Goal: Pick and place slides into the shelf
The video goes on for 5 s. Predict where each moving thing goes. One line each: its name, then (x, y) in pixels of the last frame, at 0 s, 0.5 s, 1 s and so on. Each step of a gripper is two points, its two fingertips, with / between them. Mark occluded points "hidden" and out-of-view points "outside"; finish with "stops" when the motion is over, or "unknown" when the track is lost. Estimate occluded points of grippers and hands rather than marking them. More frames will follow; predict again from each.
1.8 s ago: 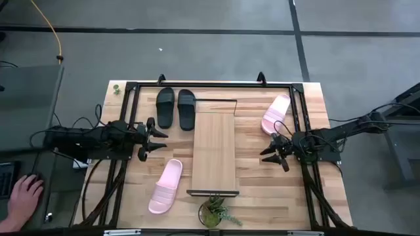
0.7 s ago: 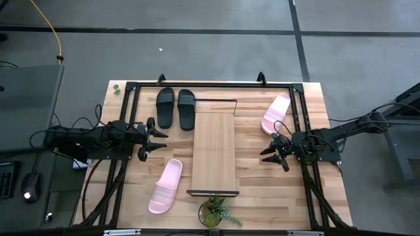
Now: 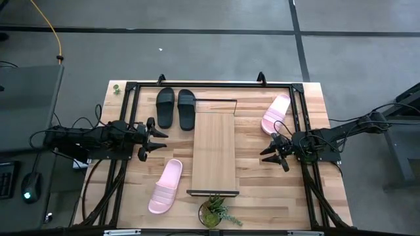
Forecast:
robot's left gripper: (168, 138)/(166, 146) (168, 138)/(166, 146) (168, 138)/(166, 146) (168, 138)/(166, 146) (168, 138)/(166, 146) (168, 138)/(166, 146) (168, 138)/(166, 144) (168, 138)/(166, 141) (168, 140)/(167, 140) (168, 138)/(166, 138) (164, 135)/(160, 135)
robot's right gripper: (261, 160)/(260, 155) (261, 160)/(260, 155) (261, 160)/(260, 155) (261, 160)/(260, 155) (261, 160)/(260, 155) (262, 160)/(259, 154) (261, 159)/(259, 153) (263, 137)/(261, 134) (270, 122)/(266, 121) stops

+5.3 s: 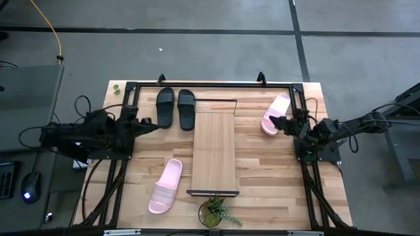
robot's left gripper: (160, 127)/(156, 129) (162, 115)/(159, 121) (165, 99)/(164, 108) (166, 108)/(164, 118) (164, 136)/(161, 147) (161, 169)/(157, 180) (156, 182)/(152, 192) (156, 184)/(153, 193) (160, 201)/(156, 211) (161, 202)/(158, 212) (162, 200)/(160, 209)
robot's right gripper: (273, 117)/(270, 116) (287, 99)/(286, 96) (288, 89)/(288, 85) (271, 98)/(272, 93) (270, 94)/(271, 90) (265, 93)/(267, 89) (255, 100)/(257, 97) (253, 104)/(255, 101) (253, 106)/(254, 103) (253, 109)/(254, 105) (253, 113)/(254, 109)

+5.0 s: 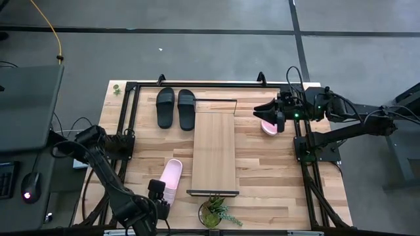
pink slide sandal: (165, 187) (166, 186) (166, 185) (167, 183) (168, 178) (165, 175) (163, 173) stops
robot's left gripper: (162, 200)/(160, 209) (159, 199)/(156, 208) (163, 194)/(161, 202) (166, 186)/(165, 193) (166, 186)/(165, 190) (156, 182)/(156, 182) (155, 182)/(155, 182) (151, 183)/(150, 184) (154, 178)/(152, 186) (159, 182)/(157, 190) (160, 174)/(159, 181)
robot's right gripper: (253, 113)/(254, 109) (253, 114)/(254, 110) (253, 113)/(254, 109) (253, 113)/(254, 109) (253, 113)/(254, 109) (253, 109)/(255, 105) (253, 107)/(254, 105) (245, 116)/(246, 113) (236, 120)/(238, 117) stops

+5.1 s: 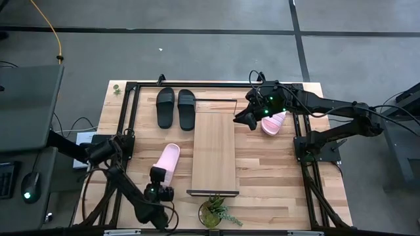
pink slide sandal: (164, 169) (163, 165) (168, 160) (172, 155) (177, 146) (180, 121) (182, 95) (194, 108) (196, 111) (199, 114) (202, 116)
robot's left gripper: (161, 173)/(159, 180) (158, 173)/(158, 174) (156, 171)/(156, 171) (165, 160)/(165, 160) (171, 144)/(171, 144) (170, 119)/(170, 119) (167, 98)/(167, 98) (176, 110)/(176, 110) (180, 116)/(180, 116) (185, 120)/(185, 120) (189, 120)/(189, 120)
robot's right gripper: (233, 120)/(235, 117) (233, 121)/(235, 118) (232, 122)/(234, 119) (229, 119)/(230, 118) (229, 118)/(230, 118) (229, 119)/(230, 119) (228, 108)/(228, 110) (224, 101)/(224, 106) stops

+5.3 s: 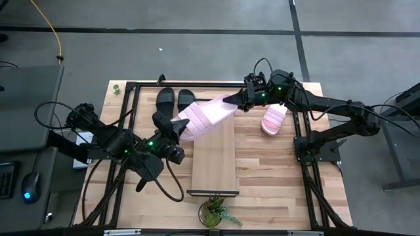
pink slide sandal: (204, 118) (203, 115) (203, 108) (215, 87) (225, 88) (224, 101) (225, 118) (224, 136) (221, 151) (220, 161) (218, 168)
robot's left gripper: (188, 120)/(188, 120) (184, 114)/(185, 117) (166, 95)/(172, 105) (142, 65)/(154, 75) (155, 68)/(162, 76) (155, 69)/(161, 75) (161, 77)/(166, 84) (164, 85)/(169, 91) stops
robot's right gripper: (223, 100)/(223, 102) (223, 100)/(223, 100) (224, 94)/(224, 94) (242, 73)/(242, 74) (253, 80)/(253, 80) (251, 96)/(251, 96) (250, 118)/(250, 118) (248, 134)/(248, 134) (243, 150)/(243, 151) (243, 162)/(243, 163) (239, 169)/(239, 169)

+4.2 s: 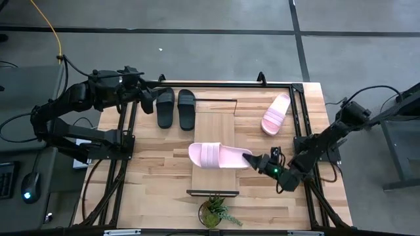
pink slide sandal: (220, 156) (219, 164) (218, 171) (217, 175) (217, 178) (214, 180) (212, 183) stops
robot's right gripper: (243, 155)/(243, 156) (241, 166)/(241, 166) (238, 170)/(238, 171) (237, 174)/(238, 175) (238, 175)/(238, 175) (236, 176)/(236, 177) (230, 178)/(231, 179) (233, 184)/(234, 185) (230, 188)/(233, 190) stops

